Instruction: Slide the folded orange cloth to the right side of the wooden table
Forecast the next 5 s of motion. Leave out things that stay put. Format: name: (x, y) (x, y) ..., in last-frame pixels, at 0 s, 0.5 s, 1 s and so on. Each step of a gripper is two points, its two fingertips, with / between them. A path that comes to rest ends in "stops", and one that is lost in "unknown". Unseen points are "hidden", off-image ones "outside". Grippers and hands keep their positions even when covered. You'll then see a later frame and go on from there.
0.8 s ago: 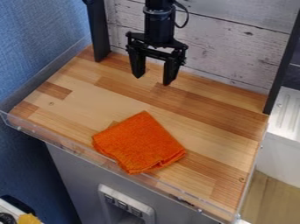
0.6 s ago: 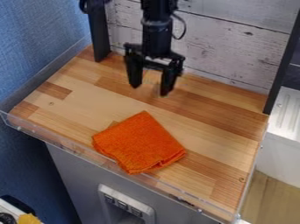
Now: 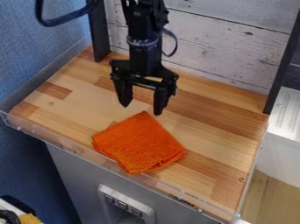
folded orange cloth: (139, 143) (139, 143) (139, 143) (139, 143) (139, 143) (149, 141) (172, 141) (189, 145) (199, 148) stops
black robot gripper: (125, 107)/(157, 115) (122, 121)/(152, 128) (130, 134)/(138, 135) (133, 136)/(139, 137) (135, 137)/(140, 138) (147, 136)/(153, 136) (171, 135)/(176, 136) (190, 136)/(196, 137) (197, 134)/(211, 138) (147, 98)/(178, 107) (102, 80)/(134, 91)

